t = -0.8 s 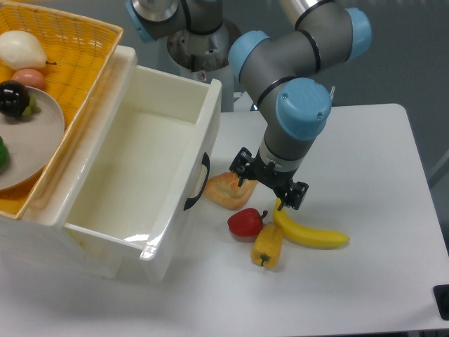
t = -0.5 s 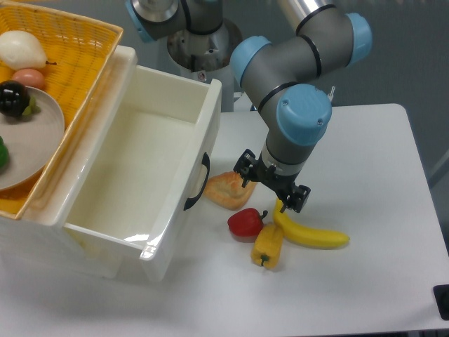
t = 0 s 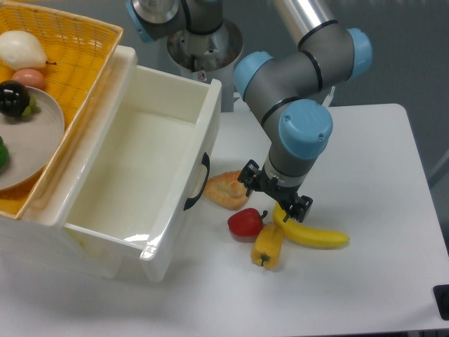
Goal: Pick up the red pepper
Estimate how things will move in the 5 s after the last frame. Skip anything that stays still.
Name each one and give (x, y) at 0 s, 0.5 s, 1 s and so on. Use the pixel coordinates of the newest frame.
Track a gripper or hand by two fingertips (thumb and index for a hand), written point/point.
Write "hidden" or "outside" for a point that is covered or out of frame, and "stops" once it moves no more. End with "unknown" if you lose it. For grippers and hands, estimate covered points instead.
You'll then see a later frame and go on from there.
yellow pepper: (267, 246) (267, 246) (267, 246) (267, 246) (267, 246) (267, 246) (267, 246) (269, 249) (270, 251) stops
white drawer unit: (110, 168) (110, 168) (104, 165) (98, 163) stops
yellow wicker basket: (53, 102) (53, 102) (48, 100) (42, 99) stops
human hand: outside (100, 273)/(112, 247) (96, 271)/(109, 244) (91, 270)/(102, 243) outside outside outside outside outside outside outside
gripper: (284, 218)/(250, 194) (284, 221)/(251, 198) (287, 228)/(254, 205) (290, 237)/(258, 214) (280, 237)/(252, 211) (265, 234)/(238, 207) (259, 229)/(234, 203) (255, 229)/(230, 202) (257, 234)/(233, 207) (262, 239)/(236, 212) (257, 235)/(233, 208)

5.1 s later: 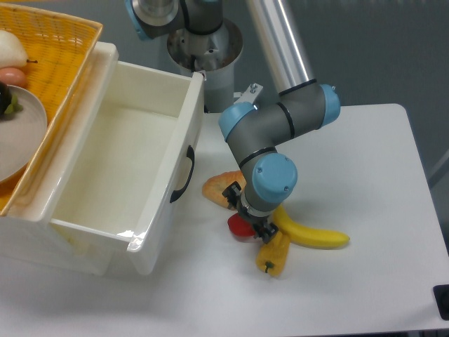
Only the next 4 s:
red pepper: (246, 223) (245, 222) (245, 222) (245, 223) (248, 226) (251, 228) (253, 223) (260, 208) (262, 198)
gripper: (256, 235)/(232, 207) (254, 234)/(231, 206) (259, 235)/(236, 207) (260, 235)/(239, 209) (257, 232)/(244, 215) (260, 233)/(248, 218) (261, 227)/(251, 214) (271, 211)/(262, 197) (271, 200)/(264, 184)

